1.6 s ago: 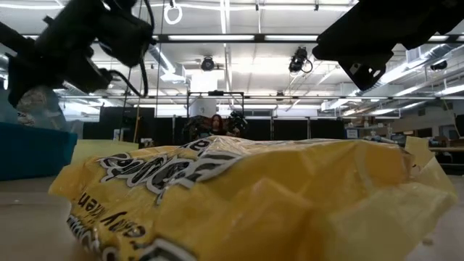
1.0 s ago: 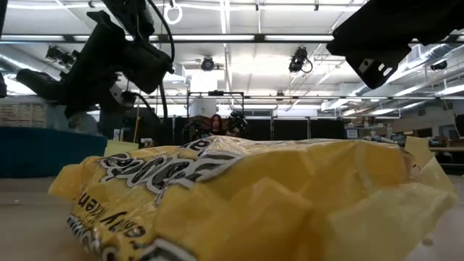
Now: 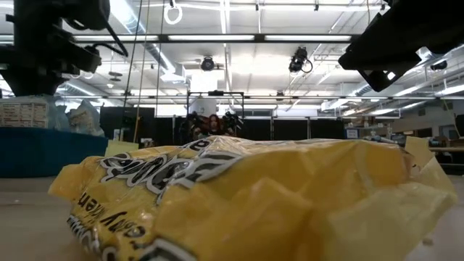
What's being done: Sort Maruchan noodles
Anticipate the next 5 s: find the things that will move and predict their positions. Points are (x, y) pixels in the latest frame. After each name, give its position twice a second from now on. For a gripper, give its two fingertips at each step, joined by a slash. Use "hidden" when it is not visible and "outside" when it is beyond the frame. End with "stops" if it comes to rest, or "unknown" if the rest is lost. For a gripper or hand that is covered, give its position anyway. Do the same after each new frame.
light blue noodle packet: (84, 129) (89, 129) (94, 128) (99, 128) (100, 129) (101, 129) (101, 130) (102, 132) stops
light blue noodle packet: (25, 127) (19, 125) (13, 123) (7, 122) (11, 123) (13, 124) (11, 123) (9, 123) (11, 123) (17, 125) (17, 125)
light blue noodle packet: (57, 129) (49, 117) (42, 105) (35, 93) (49, 117) (55, 126) (53, 126) (51, 125) (52, 126) (59, 127) (59, 127)
robot's left gripper: (43, 116)/(35, 117) (54, 136)/(48, 136) (55, 142)/(54, 142) (55, 94)/(55, 94) (61, 112)/(59, 112) (105, 91)/(104, 92) (82, 120)/(82, 120) (90, 121)/(90, 121) (55, 119)/(55, 120) (78, 105)/(79, 105) (110, 120)/(110, 120)
robot's right gripper: (349, 57)/(342, 65) (351, 55)/(345, 64) (351, 55)/(345, 64) (358, 54)/(351, 64) (367, 62)/(359, 71) (358, 66)/(351, 75) (386, 58)/(377, 69) (396, 52)/(386, 64) (411, 53)/(399, 65) (431, 49)/(416, 62) (430, 49)/(415, 62)

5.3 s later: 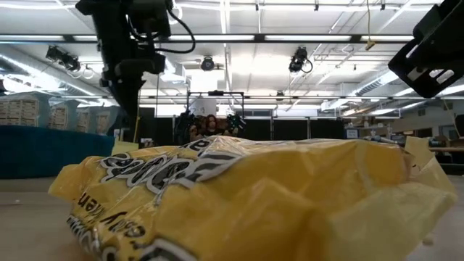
teal plastic bin: (44, 152) (44, 152) (44, 152) (44, 152) (49, 151) (52, 152) stops
light blue noodle packet: (106, 130) (106, 130) (106, 130) (106, 130) (110, 130) (114, 130) stops
light blue noodle packet: (17, 125) (17, 125) (17, 125) (17, 125) (35, 125) (42, 126) (48, 127) stops
light blue noodle packet: (59, 127) (59, 127) (59, 127) (59, 127) (83, 129) (91, 129) (98, 129) stops
robot's left gripper: (135, 119)/(136, 119) (88, 92)/(88, 92) (71, 93)/(71, 93) (109, 93)/(109, 93) (78, 128)/(78, 129) (59, 91)/(59, 91) (49, 89)/(49, 89) outside (80, 74)/(80, 73) (142, 88)/(142, 88) (161, 135)/(161, 135)
robot's right gripper: (430, 52)/(416, 65) (414, 60)/(402, 72) (384, 71)/(375, 80) (434, 50)/(420, 63) (443, 52)/(428, 65) (445, 49)/(429, 63) (444, 51)/(429, 64) (459, 46)/(441, 61) (457, 46)/(440, 61) outside/(447, 60) (448, 50)/(432, 65)

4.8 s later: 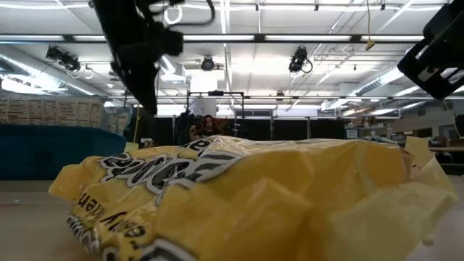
teal plastic bin: (54, 152) (52, 152) (51, 152) (46, 152) (38, 152) stops
light blue noodle packet: (117, 130) hidden hidden hidden hidden hidden hidden (84, 130) stops
light blue noodle packet: (51, 127) (49, 127) (47, 127) (37, 126) (22, 124) (13, 123) stops
light blue noodle packet: (98, 129) hidden hidden hidden hidden hidden hidden (59, 129) stops
yellow Maruchan ramen packet: (254, 207) (254, 207) (254, 207) (254, 207) (254, 207) (254, 207) (254, 207) (252, 206) (249, 204) (199, 173) (117, 122)
robot's left gripper: (155, 113)/(155, 113) (135, 162)/(135, 162) (123, 162)/(122, 162) (100, 160)/(99, 160) (103, 157)/(103, 157) (80, 164)/(80, 165) (152, 73)/(151, 72) (130, 12)/outside (191, 107)/(78, 178) (199, 190)/outside (254, 202)/(253, 204)
robot's right gripper: (445, 50)/(429, 64) (455, 50)/(439, 65) outside/(463, 65) outside outside outside outside/(452, 56) (426, 14)/(419, 22) outside outside outside

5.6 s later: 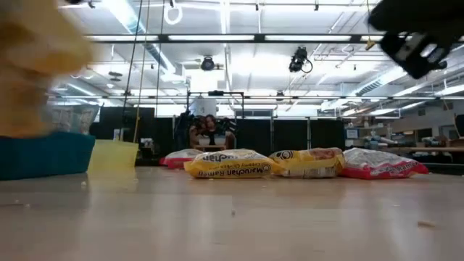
robot's left gripper: outside outside outside outside outside outside outside (191, 1)/outside (254, 93)/(262, 108) (243, 141)/(252, 160) (236, 164)/(242, 182)
robot's right gripper: (374, 24)/(373, 27) (329, 50)/(328, 51) (400, 25)/(398, 28) (441, 17)/(438, 19) (441, 98)/(437, 100) (376, 106)/(374, 107) (397, 107)/(395, 108) (408, 80)/(407, 81) (441, 81)/(439, 81) (402, 106)/(401, 107) (412, 97)/(411, 98)

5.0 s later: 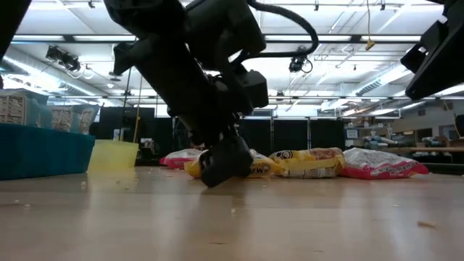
yellow Maruchan ramen packet: (232, 165) (136, 110) (40, 55) hidden hidden hidden hidden hidden hidden hidden hidden
robot's left gripper: (236, 164)/(242, 182) (219, 156)/(219, 157) (91, 27)/(91, 27) outside outside outside outside outside outside outside outside
robot's right gripper: (412, 97)/(411, 98) (420, 82)/(419, 83) (405, 76)/(404, 77) (395, 68)/(394, 69) (403, 65)/(402, 66) (403, 65)/(402, 66) (403, 65)/(402, 66) (414, 65)/(412, 66) (425, 54)/(424, 56) (425, 55)/(424, 56) (446, 48)/(444, 50)

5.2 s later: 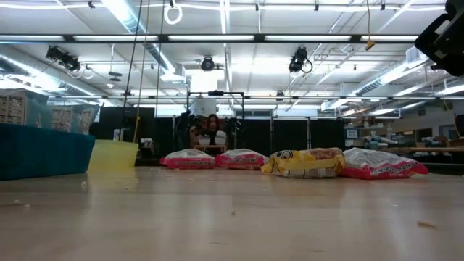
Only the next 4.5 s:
yellow Maruchan ramen packet: (305, 163) (305, 163) (305, 163) (305, 163) (306, 160) (308, 140) (315, 111) (340, 114) (354, 91) (283, 98)
robot's left gripper: outside outside outside outside outside (179, 57)/(168, 45) (278, 65)/(278, 45) (296, 67)/(322, 77) (317, 96)/(335, 110) (311, 116)/(314, 123)
robot's right gripper: (446, 48)/(444, 50) (382, 57)/(381, 58) (294, 105)/(293, 103) (322, 176)/(306, 154) (301, 163)/(301, 160) (319, 110)/(319, 110) (331, 59)/(331, 59) (343, 54)/(343, 54) (354, 21)/(353, 22) (354, 11)/(344, 18)

